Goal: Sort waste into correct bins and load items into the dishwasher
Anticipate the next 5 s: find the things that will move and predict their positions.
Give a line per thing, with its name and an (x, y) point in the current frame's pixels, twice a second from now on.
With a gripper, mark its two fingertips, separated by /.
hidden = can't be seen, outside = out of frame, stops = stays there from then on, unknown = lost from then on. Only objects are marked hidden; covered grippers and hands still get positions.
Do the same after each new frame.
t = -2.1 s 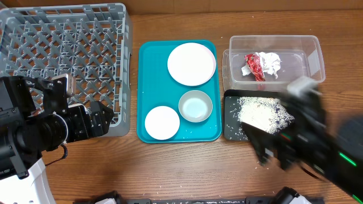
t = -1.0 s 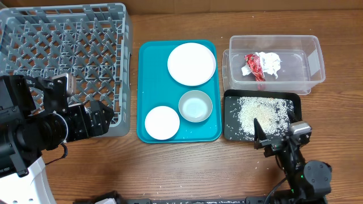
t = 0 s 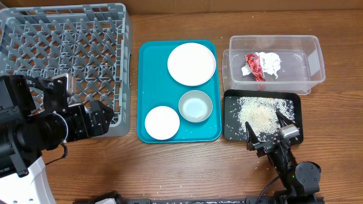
grey bowl: (195, 106) (195, 106) (195, 106) (195, 106) (194, 104) (192, 98) hidden (84, 69) (85, 71) (97, 77) (107, 86)
robot's left gripper: (81, 120)/(113, 112) (93, 113)/(115, 99) (158, 98)/(185, 98) (166, 92)/(180, 90) (178, 104)/(186, 104) (175, 99)/(175, 99) (92, 89)/(92, 89) (65, 69)/(65, 69) (80, 73)/(80, 73) (87, 83)/(96, 84) (124, 91)/(135, 91)

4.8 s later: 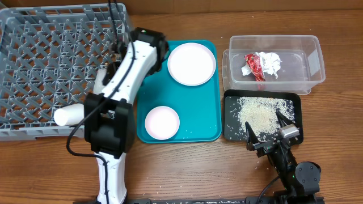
small pink bowl: (162, 122) (162, 122) (162, 122) (164, 124) (133, 95) (71, 78) (62, 79) (76, 82) (89, 84) stops
robot's left gripper: (106, 85)/(117, 85) (145, 101)/(160, 99) (145, 121)/(161, 119) (150, 131)/(150, 131) (111, 92)/(111, 92) (55, 81)/(55, 81) (56, 87)/(56, 87) (71, 85)/(75, 85) (106, 70)/(124, 69) (172, 52)/(190, 50) (165, 68)/(171, 67)

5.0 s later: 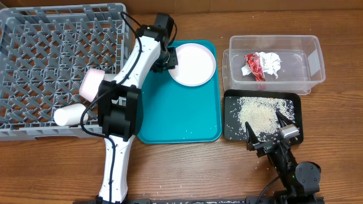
pale pink plate: (192, 64) (196, 75) (159, 51) (82, 39) (34, 49) (50, 71) (47, 79) (22, 91) (28, 91) (16, 98) (22, 105)
robot's left gripper: (165, 68)/(171, 67) (174, 75)/(174, 75) (140, 57)/(140, 57) (66, 52)/(66, 52) (6, 72)/(7, 72) (26, 72)/(26, 72) (22, 70)/(23, 70) (19, 69)/(32, 69) (29, 92)/(35, 90) (43, 101)/(56, 97) (53, 100)/(54, 100)

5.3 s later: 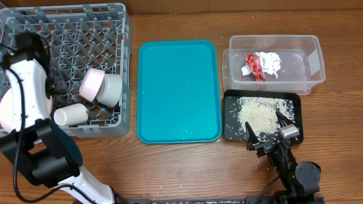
pale pink plate: (25, 109) (42, 89) (58, 69) (61, 64) (56, 69) stops
robot's left gripper: (52, 93)/(52, 93) (57, 53)/(57, 53) (61, 56)/(61, 56) (59, 71)/(59, 71) (59, 83)/(63, 68) (47, 70)/(67, 59) (89, 123)/(132, 147) (92, 99)/(136, 134) (143, 119)/(166, 152) (143, 121)/(166, 145) (141, 120)/(164, 141)

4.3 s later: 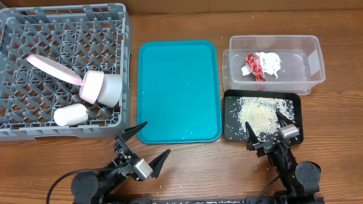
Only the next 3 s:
robot's left gripper: (146, 122)/(168, 149) (141, 120)/(164, 142) stops

